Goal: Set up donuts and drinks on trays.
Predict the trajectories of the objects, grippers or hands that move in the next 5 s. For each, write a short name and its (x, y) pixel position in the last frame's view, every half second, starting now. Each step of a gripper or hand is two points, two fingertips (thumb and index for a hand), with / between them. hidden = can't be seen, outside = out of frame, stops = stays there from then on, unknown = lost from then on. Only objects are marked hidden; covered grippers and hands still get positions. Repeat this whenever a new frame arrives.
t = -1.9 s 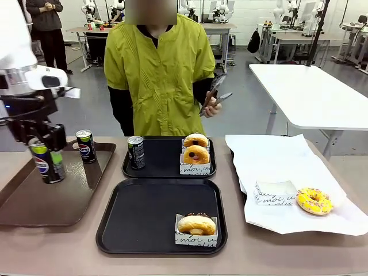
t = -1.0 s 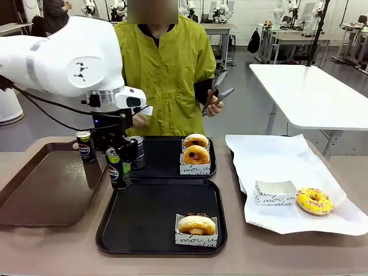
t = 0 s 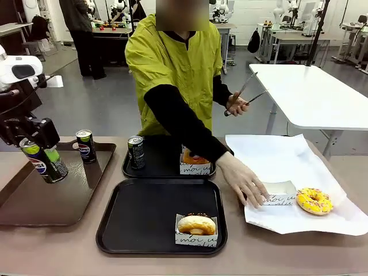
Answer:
black and green Pepsi can: (44, 160) (46, 162) (46, 162) (48, 162) (71, 166) (102, 169) (121, 172) (125, 174) (130, 175) (95, 170) (50, 161)
white paper donut holder: (275, 193) (264, 171) (163, 113) (148, 110) (148, 111) (150, 113) (156, 114) (159, 113) (164, 110) (177, 144) (191, 187)
yellow sprinkled donut: (315, 201) (315, 201) (315, 201) (315, 201) (318, 205) (318, 202) (258, 125) (182, 95) (165, 100) (176, 137) (190, 181)
metal tongs: (245, 95) (246, 99) (244, 114) (279, 152) (301, 170) (303, 170) (260, 120) (207, 96) (198, 93) (214, 87) (233, 80)
hand on the left: (264, 187)/(269, 199) (258, 167)/(257, 178) (151, 105)/(154, 114) (143, 103)/(140, 112) (144, 103)/(140, 112) (146, 105)/(142, 114) (149, 108)/(147, 117) (151, 108)/(153, 119) (154, 104)/(156, 114) (166, 134)/(164, 147) (181, 172)/(174, 188)
hand on the right: (237, 93)/(244, 104) (240, 95)/(246, 107) (244, 106)/(246, 121) (267, 140)/(279, 145) (281, 155)/(298, 164) (283, 156)/(300, 165) (255, 121)/(264, 126) (211, 97)/(216, 102) (205, 95)/(208, 101) (216, 93)/(220, 97) (230, 91)/(234, 92)
robot's left gripper: (55, 160)/(38, 158) (56, 161)/(38, 159) (56, 161)/(38, 158) (56, 161)/(38, 159) (80, 168)/(63, 164) (110, 169)/(94, 164) (131, 172)/(116, 168) (134, 175)/(118, 171) (140, 176)/(124, 173) (135, 178)/(120, 174) (54, 160)/(36, 153)

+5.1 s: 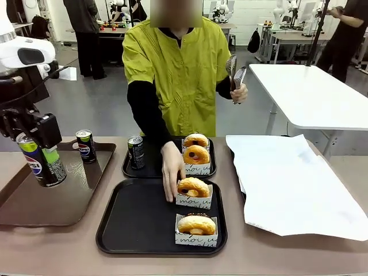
black and green Pepsi can: (41, 160) (41, 160) (65, 165) (107, 175) (123, 178) (127, 185) (129, 187) stops
metal tongs: (236, 79) (222, 85) (211, 85) (208, 86) (209, 89) (214, 92) (216, 94) stops
hand on the left: (184, 179)/(175, 197) (151, 146)/(145, 154) outside outside outside outside outside outside outside outside outside
hand on the right: (233, 91)/(236, 91) (216, 98)/(222, 99) (204, 99)/(208, 100) (200, 100)/(205, 100) (201, 102)/(207, 103) (205, 105)/(212, 105) (208, 107)/(214, 108) stops
robot's left gripper: (53, 161)/(34, 155) (53, 161)/(35, 155) (68, 163)/(50, 158) (122, 179)/(106, 174) (133, 179)/(118, 175) (139, 188)/(121, 182) (142, 185)/(120, 177) (135, 179)/(107, 173) (135, 174)/(103, 170) (135, 177)/(103, 172) (101, 142)/(73, 142)

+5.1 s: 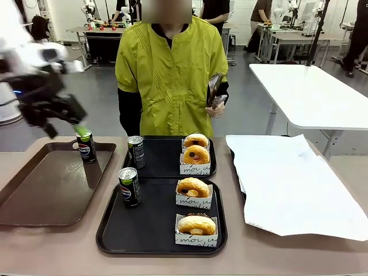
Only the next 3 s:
robot's left gripper: (82, 136)/(56, 138) (25, 127)/(16, 147) (4, 121)/(9, 146) (5, 124)/(9, 148) outside outside outside

